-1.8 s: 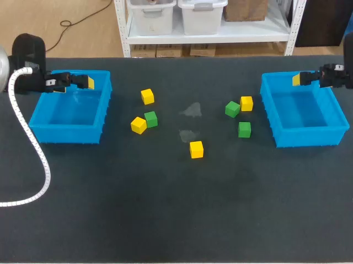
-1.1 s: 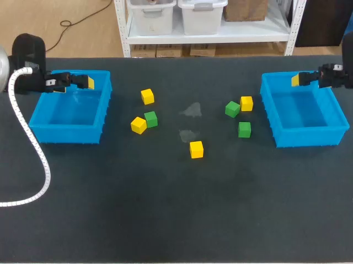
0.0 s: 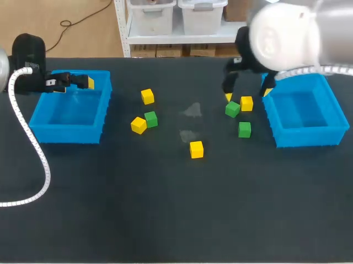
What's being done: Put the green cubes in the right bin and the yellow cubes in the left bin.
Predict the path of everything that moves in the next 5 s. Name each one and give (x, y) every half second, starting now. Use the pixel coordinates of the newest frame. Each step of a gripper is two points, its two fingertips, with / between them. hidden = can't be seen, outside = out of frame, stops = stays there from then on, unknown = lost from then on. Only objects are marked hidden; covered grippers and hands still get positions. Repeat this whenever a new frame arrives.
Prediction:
green cube: (244, 130) (244, 130) (244, 130) (244, 130) (244, 130) (240, 130) (250, 92) (281, 109) (307, 123) stops
robot's right gripper: (230, 100)/(262, 96) (227, 114)/(259, 111) (227, 127)/(259, 122) (222, 133)/(254, 129) (224, 135)/(255, 132) (233, 133)/(246, 132) (245, 94)/(256, 93) (290, 98)/(302, 98) (276, 90)/(307, 92) (225, 76)/(256, 76) (208, 96)/(238, 101)

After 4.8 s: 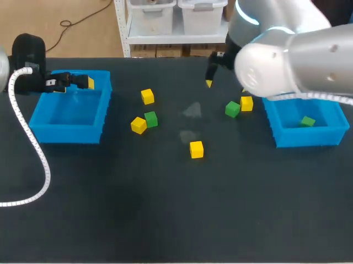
green cube: (233, 109) (233, 109) (233, 109) (233, 109) (233, 109) (231, 110) (229, 110) (226, 111) (224, 111) stops
robot's right gripper: (212, 85)/(242, 89) (207, 98)/(237, 102) (212, 98)/(242, 101) (211, 102)/(241, 106) (212, 106)/(242, 111) (213, 105)/(242, 110) (216, 105)/(232, 108) (223, 106)/(224, 106) (226, 98)/(226, 98) (228, 99)/(229, 99) (218, 101)/(235, 97)

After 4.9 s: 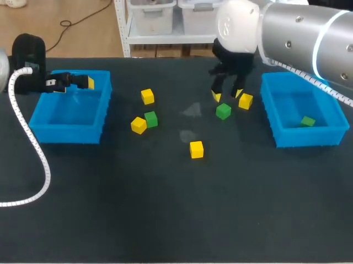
green cube: (223, 111) (223, 111) (223, 111) (223, 111) (224, 108) (233, 88) (265, 67) (286, 105) (292, 122) stops
robot's right gripper: (219, 100)/(233, 97) (210, 109)/(233, 101) (211, 117)/(232, 107) (213, 119)/(235, 109) (220, 115)/(229, 112) (228, 87)/(236, 84) (268, 67)/(279, 65) (296, 93)/(311, 92) (241, 71)/(269, 65) (199, 61)/(218, 45) (183, 78)/(189, 57)

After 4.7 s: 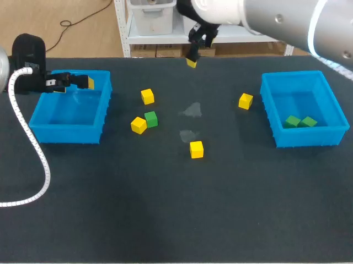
green cube: (151, 119) (151, 119) (151, 119) (151, 119) (151, 119) (151, 119) (151, 119) (151, 118) (161, 84) (220, 42) (260, 38)
robot's right gripper: (193, 65)/(207, 46) (179, 88)/(179, 67) (175, 101)/(161, 82) (160, 106)/(149, 85) (160, 114)/(153, 94) (157, 123)/(151, 102) (158, 127)/(152, 106) (154, 123)/(150, 109) (158, 89)/(158, 81) (222, 38)/(226, 30) (261, 41)/(268, 37)

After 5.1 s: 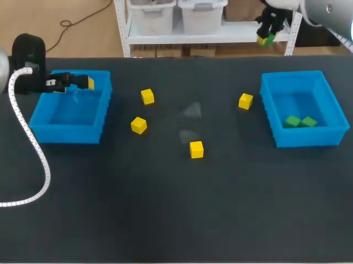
green cube: (267, 39) (292, 64) (290, 85) (288, 106) (288, 111) stops
robot's left gripper: (65, 90)/(91, 87) (65, 90)/(91, 87) (65, 90)/(91, 87) (65, 90)/(91, 87) (65, 90)/(91, 87) (75, 90)/(101, 94) (110, 82)/(135, 94) (122, 98)/(148, 109) (123, 109)/(149, 119) (124, 116)/(150, 126) (126, 122)/(149, 132)
robot's right gripper: (264, 42)/(272, 38) (287, 66)/(297, 63) (298, 87)/(308, 85) (286, 86)/(313, 80) stops

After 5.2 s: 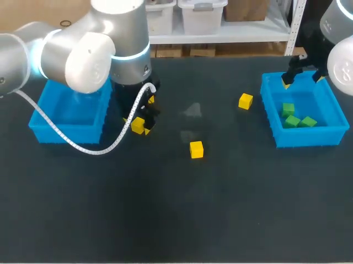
yellow cube: (139, 125) (108, 105) (77, 84) (67, 121) stops
yellow cube: (196, 150) (196, 150) (196, 150) (196, 150) (196, 150) (196, 150) (196, 150) (196, 150) (194, 149) (191, 147) (188, 146)
robot's left gripper: (130, 125)/(146, 132) (132, 95)/(141, 99) (71, 85)/(83, 88) (66, 84)/(92, 92) (137, 93)/(162, 110) (169, 112)/(186, 133) (174, 122)/(190, 146) (176, 128)/(191, 154) (187, 131)/(204, 155) (186, 132)/(202, 154) (192, 140)/(197, 148)

